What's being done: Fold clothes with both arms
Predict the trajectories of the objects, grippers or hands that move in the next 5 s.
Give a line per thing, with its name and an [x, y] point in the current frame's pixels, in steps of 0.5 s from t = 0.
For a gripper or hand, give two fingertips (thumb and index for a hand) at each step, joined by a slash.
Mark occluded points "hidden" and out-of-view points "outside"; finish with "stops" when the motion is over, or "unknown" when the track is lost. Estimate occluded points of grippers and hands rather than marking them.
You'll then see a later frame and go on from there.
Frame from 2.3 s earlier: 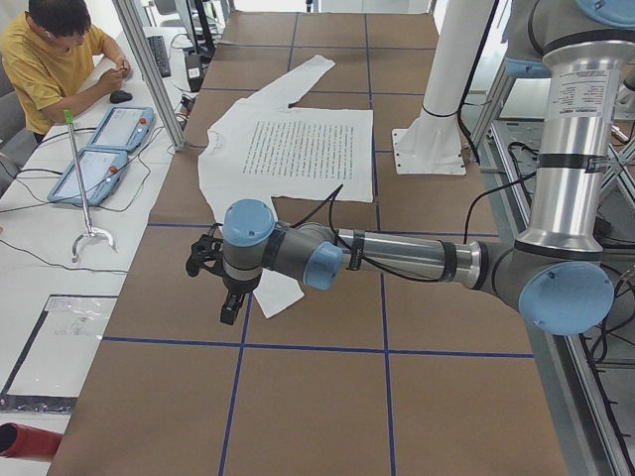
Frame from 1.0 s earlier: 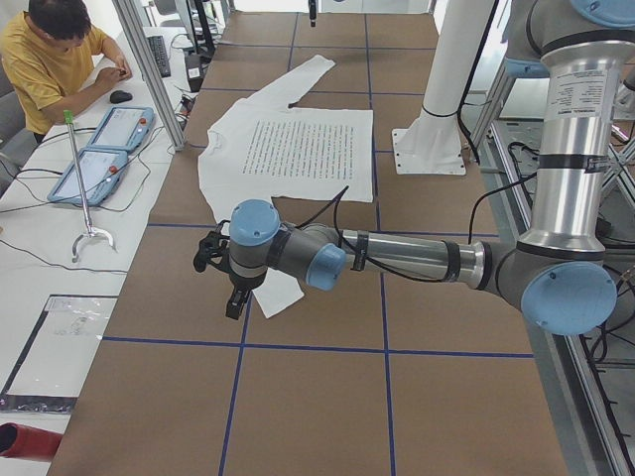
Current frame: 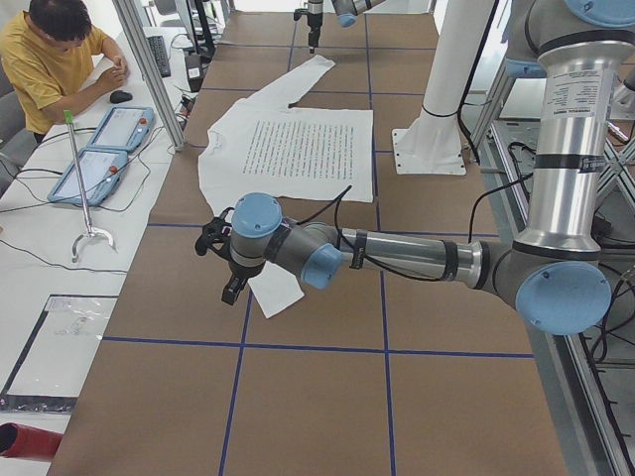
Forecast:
robot's right gripper: [313, 54]/[317, 48] [317, 58]/[321, 52] [319, 60]/[322, 55] [321, 59]/[321, 58] [315, 54]/[315, 54] [291, 63]/[291, 63] [273, 82]/[273, 82] [276, 118]/[276, 118] [272, 142]/[273, 142] [269, 147]/[269, 147] [262, 151]/[273, 147]

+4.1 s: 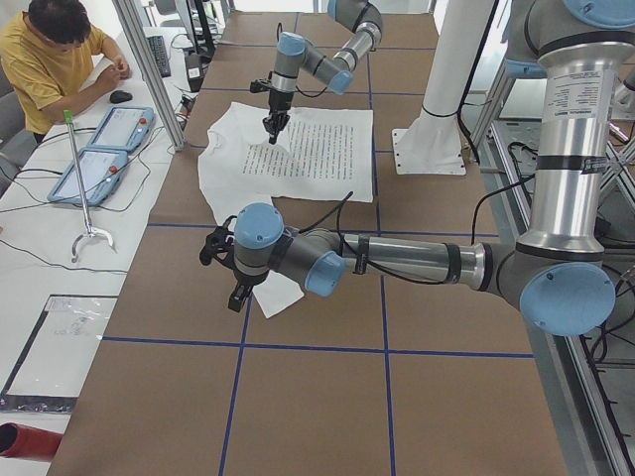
robot's left gripper: [239, 303]/[256, 273] [239, 303]/[256, 272] [241, 305]/[257, 274] [252, 310]/[263, 280] [255, 311]/[261, 284] [255, 317]/[261, 292] [264, 320]/[270, 297] [267, 319]/[271, 303] [268, 319]/[272, 304] [270, 318]/[274, 305] [271, 307]/[271, 307]
robot's right gripper: [272, 144]/[272, 144] [268, 148]/[269, 147] [261, 150]/[274, 146] [260, 132]/[276, 129] [270, 110]/[286, 108] [279, 104]/[294, 102] [281, 105]/[295, 103] stops

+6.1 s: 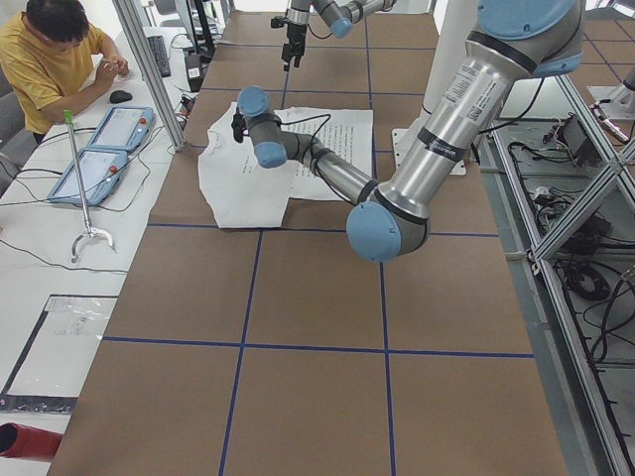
white long-sleeve shirt with printed text: [281, 162] [284, 157] [287, 152] stops
robot's left gripper: [278, 148]/[278, 148] [285, 98]/[285, 98] [300, 100]/[300, 99] [305, 99]/[305, 98] [300, 94]/[300, 94] [301, 98]/[301, 93] [306, 111]/[303, 93] [308, 140]/[308, 120] [309, 153]/[309, 133] stops
robot's right gripper: [286, 72]/[296, 69] [288, 63]/[297, 59] [290, 53]/[297, 49] [291, 52]/[298, 47] [291, 52]/[298, 47] [291, 52]/[298, 47] [295, 59]/[303, 54] [320, 88]/[328, 83] [349, 106]/[358, 99] [361, 115]/[371, 108] [363, 113]/[372, 107]

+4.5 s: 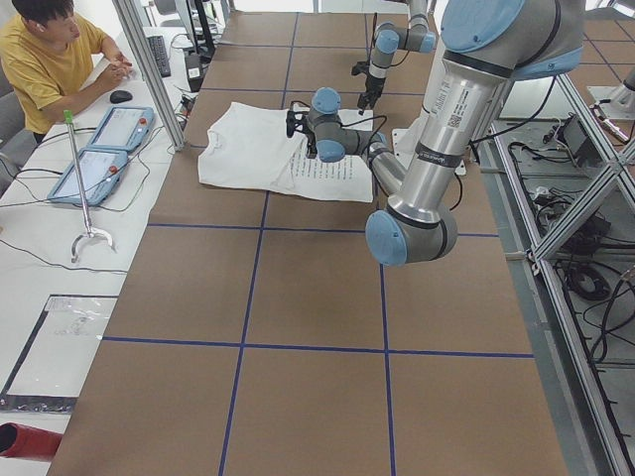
hand on the left: [119, 63]/[128, 67] [119, 64]/[127, 67] [118, 64]/[126, 67] [118, 65]/[126, 67] [117, 66]/[125, 68] [114, 65]/[122, 67] [111, 63]/[119, 65] [108, 61]/[115, 63] [111, 64]/[118, 66] stops
hand on the right: [122, 63]/[130, 71] [121, 63]/[129, 72] [119, 63]/[127, 73] [120, 64]/[127, 74] [122, 65]/[128, 75] [120, 65]/[126, 75] [118, 64]/[123, 74] [116, 64]/[120, 73] [111, 59]/[109, 62] [106, 54]/[100, 53] [106, 54]/[100, 52]
robot's left gripper: [308, 155]/[309, 135] [308, 155]/[309, 135] [308, 155]/[309, 135] [308, 155]/[309, 135] [308, 155]/[309, 135] [308, 154]/[309, 134] [314, 163]/[312, 143] [343, 182]/[339, 163] [368, 196]/[361, 179] [374, 202]/[367, 188] [373, 203]/[368, 194]
robot's right gripper: [361, 115]/[371, 108] [363, 113]/[372, 107] [366, 113]/[374, 108] [367, 114]/[375, 108] [369, 113]/[374, 110] [372, 111]/[372, 111] stops

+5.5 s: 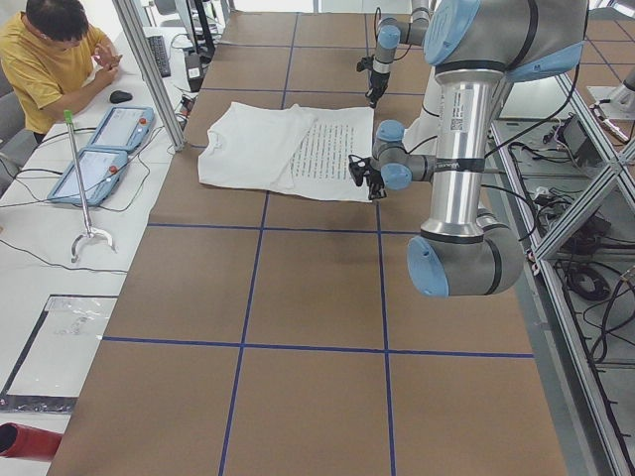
white long-sleeve shirt with printed text: [288, 150] [297, 147] [306, 145] [306, 142] [295, 142] [284, 143] [273, 144] stops
hand on the right: [105, 54]/[99, 51] [109, 57]/[107, 59] [112, 61]/[116, 68] [116, 62]/[121, 71] [119, 63]/[124, 71] [121, 64]/[128, 71] stops
robot's left gripper: [371, 198]/[371, 198] [374, 187]/[374, 187] [393, 169]/[393, 169] [396, 158]/[396, 158] [355, 149]/[355, 149] [297, 156]/[297, 156] [257, 159]/[257, 159] [235, 169]/[235, 169] [228, 172]/[228, 172] stops
robot's right gripper: [373, 108]/[373, 108] [379, 107]/[379, 107] [391, 100]/[391, 100] [387, 94]/[387, 94] [351, 94]/[351, 94] [309, 81]/[309, 81] [283, 74]/[283, 74] [267, 84]/[267, 84] [262, 92]/[262, 92] stops

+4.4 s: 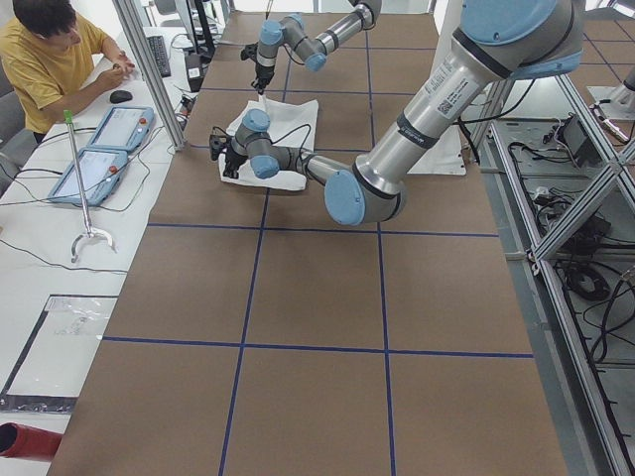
white long-sleeve shirt with printed text: [270, 145] [270, 145] [270, 145] [270, 145] [270, 145] [270, 145] [270, 145] [271, 144] [272, 144] [281, 139] [306, 129]
robot's left gripper: [226, 175]/[226, 175] [225, 175]/[225, 174] [225, 176]/[224, 163] [224, 174]/[223, 161] [224, 176]/[224, 162] [225, 177]/[224, 164] [225, 179]/[224, 166] [225, 178]/[225, 165] [225, 177]/[225, 164] [226, 177]/[225, 164] [233, 166]/[233, 152]
robot's right gripper: [261, 94]/[261, 94] [260, 95]/[260, 95] [253, 88]/[259, 85] [275, 87]/[281, 84] [307, 101]/[316, 97] [316, 106]/[325, 102] [312, 104]/[322, 101] [312, 104]/[321, 102] [316, 103]/[317, 103] [323, 93]/[324, 93] [355, 88]/[355, 87]

